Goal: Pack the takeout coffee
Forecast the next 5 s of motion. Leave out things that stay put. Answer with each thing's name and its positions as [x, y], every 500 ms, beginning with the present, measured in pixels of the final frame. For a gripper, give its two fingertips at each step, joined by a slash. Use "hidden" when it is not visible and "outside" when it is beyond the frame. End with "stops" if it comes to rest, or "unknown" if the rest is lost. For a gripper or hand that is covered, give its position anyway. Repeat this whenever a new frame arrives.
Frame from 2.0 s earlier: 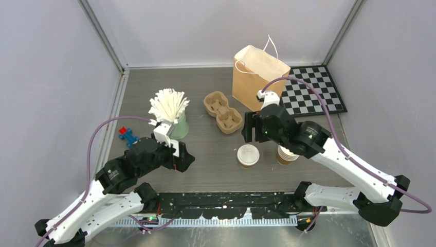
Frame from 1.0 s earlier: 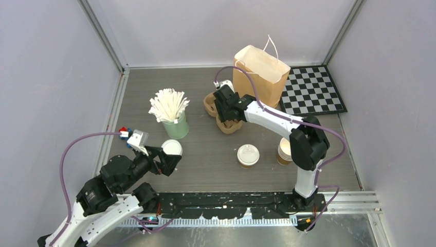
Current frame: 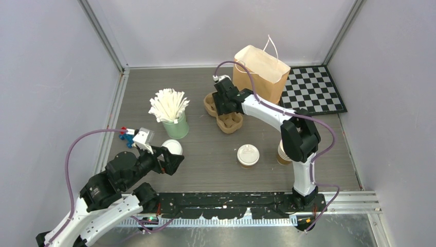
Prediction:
brown pulp cup carrier: [223, 112] [223, 112] [223, 112] [222, 112] [222, 111] [221, 102] [233, 80] [261, 53] [267, 44] [263, 52] [260, 60]
robot's left gripper: [166, 149]/[184, 155] [166, 149]/[184, 155] [166, 149]/[184, 155] [166, 149]/[184, 155] [166, 149]/[184, 155] [166, 148]/[185, 154] [174, 146]/[193, 153] [181, 152]/[198, 159] [190, 144]/[207, 149] [223, 95]/[238, 92] [227, 67]/[240, 58]
robot's right gripper: [220, 112]/[229, 109] [218, 110]/[226, 107] [219, 111]/[226, 108] [220, 112]/[226, 110] [221, 111]/[227, 109] [214, 105]/[220, 103] [228, 78]/[235, 76] [261, 51]/[270, 49] [265, 45]/[274, 42] [262, 49]/[269, 45] [258, 61]/[265, 57]

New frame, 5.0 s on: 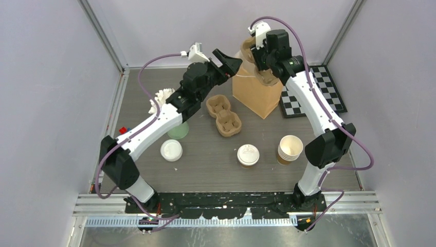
brown paper bag: [260, 83] [260, 83] [261, 84] [264, 90] [267, 95] [269, 100] stops
brown pulp cup carrier: [260, 61] [260, 57] [260, 53] [265, 64] [269, 76] [272, 86] [272, 91] [272, 100] hidden hidden hidden
robot's left gripper: [226, 68]/[240, 59] [231, 69]/[244, 60] [231, 72]/[240, 65] [239, 62]/[239, 62] [244, 70]/[244, 70] [245, 76]/[245, 76] [244, 78]/[244, 78] [243, 80]/[243, 80] [242, 81]/[242, 81] [237, 82]/[245, 75] [219, 90]/[234, 82]
robot's right gripper: [258, 61]/[265, 57] [258, 56]/[266, 52] [257, 51]/[264, 47] [256, 57]/[263, 53] [264, 76]/[270, 72] [264, 85]/[271, 81] [264, 91]/[271, 87] [264, 100]/[271, 97] [261, 95]/[274, 90] [260, 80]/[275, 79] [241, 101]/[259, 98]

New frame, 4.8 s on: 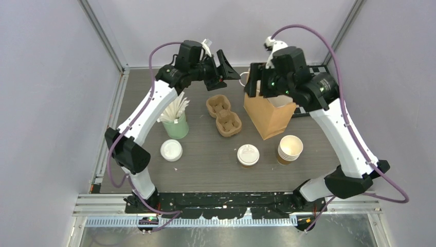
brown paper bag: [270, 102] [270, 102] [269, 100] [269, 100] [269, 100] [270, 101] [270, 100] [268, 93] [236, 98] [220, 112] [217, 127]
brown pulp cup carrier: [223, 115] [223, 115] [223, 115] [223, 115] [223, 108] [223, 106] [223, 106] [222, 106] hidden hidden [222, 106]
robot's left gripper: [226, 85]/[239, 76] [206, 114]/[219, 111] [222, 139]/[227, 139] [230, 141]/[234, 142] [228, 132]/[232, 132] [229, 124]/[234, 124] [219, 121]/[227, 121] [201, 106]/[211, 104] [185, 103]/[195, 100] [163, 97]/[172, 92] [164, 99]/[172, 94]
robot's right gripper: [246, 89]/[263, 87] [244, 110]/[261, 106] [257, 103]/[274, 100] [264, 106]/[281, 102] [259, 105]/[278, 101] [262, 97]/[279, 94] [258, 96]/[262, 95] [265, 89]/[265, 89] [245, 93]/[246, 93] [227, 116]/[227, 116] [223, 131]/[223, 131]

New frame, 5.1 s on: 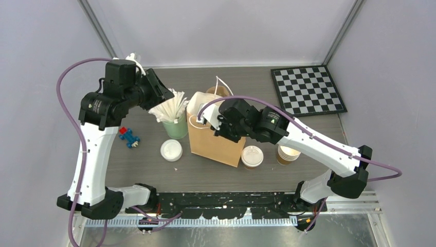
brown paper bag: [217, 129] [215, 131] [214, 134] [213, 134] [214, 134] [211, 136] [207, 138] stops
robot's left gripper: [165, 99]/[173, 94] [167, 101]/[175, 97] [174, 113]/[183, 109] [181, 120]/[190, 117] [188, 119]/[188, 119] [184, 120]/[184, 120] [178, 122]/[179, 122] stops
robot's right gripper: [223, 132]/[223, 132] [221, 137]/[221, 136] [223, 145]/[229, 127] [243, 136]/[261, 125] [250, 147]/[269, 143] [244, 151]/[262, 149] [245, 151]/[264, 150] [245, 154]/[264, 153] stops

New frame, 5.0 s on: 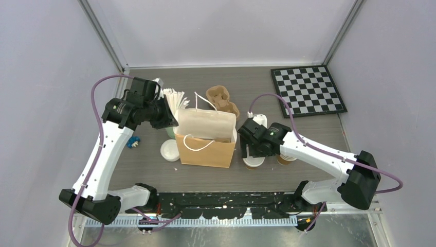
brown paper bag: [205, 137] [205, 137] [205, 137] [205, 137] [205, 137] [206, 137] [206, 137] [210, 138] [211, 138] [211, 139] [221, 138]
brown pulp cup carrier: [207, 146] [207, 146] [207, 146] [207, 146] [207, 146] [207, 146] [207, 146] [212, 146] [214, 146] [213, 146] [221, 146]
coffee cup with white lid: [253, 158] [258, 158] [258, 158] [259, 158] [258, 158] [258, 158] [258, 158] [266, 148] [267, 122] [244, 107] [225, 124]
robot's left gripper: [177, 124]/[177, 124] [177, 124]/[177, 123] [177, 124]/[177, 124] [177, 124]/[178, 124] [177, 124]/[178, 124] [177, 124]/[178, 124] [177, 124]/[178, 124] [184, 124]/[185, 123] [181, 126]/[190, 122] [182, 124]/[187, 122] [195, 119]/[196, 118]
robot's right gripper: [246, 155]/[264, 153] [251, 155]/[270, 154] [250, 155]/[269, 154] [251, 153]/[271, 152] [251, 153]/[270, 152] [249, 155]/[269, 154] [250, 155]/[269, 154] [257, 150]/[276, 148] [269, 115]/[291, 113] [242, 106]/[262, 99] [220, 125]/[235, 113]

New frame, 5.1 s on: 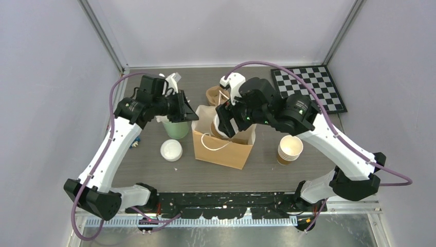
brown paper bag: [223, 138] [220, 139] [218, 141] [222, 144] [231, 143] [235, 146] [235, 148] [234, 151] [233, 154] [234, 150] [233, 146]
brown pulp cup carrier: [222, 146] [221, 146] [221, 146] [225, 148] [232, 147] [234, 147] [235, 147] [235, 149] [234, 150] [235, 147] [234, 145]
coffee cup with white lid: [222, 127] [220, 137] hidden hidden hidden hidden hidden hidden hidden hidden hidden
robot's left gripper: [196, 118]/[198, 117] [190, 125]/[199, 122] [188, 130]/[197, 128] [197, 128]/[197, 128] [209, 126]/[210, 126] [198, 140]/[207, 142] [198, 146]/[207, 147] [197, 148]/[207, 150] [197, 152]/[204, 153] [203, 149]/[203, 149] [204, 142]/[206, 143]
robot's right gripper: [220, 127]/[236, 114] [221, 141]/[233, 124] [221, 151]/[231, 133] [224, 153]/[233, 135] [231, 150]/[240, 132] [235, 155]/[244, 137] [233, 156]/[241, 137] [232, 159]/[237, 139] [233, 162]/[236, 142] [233, 158]/[237, 139] [238, 159]/[240, 140]

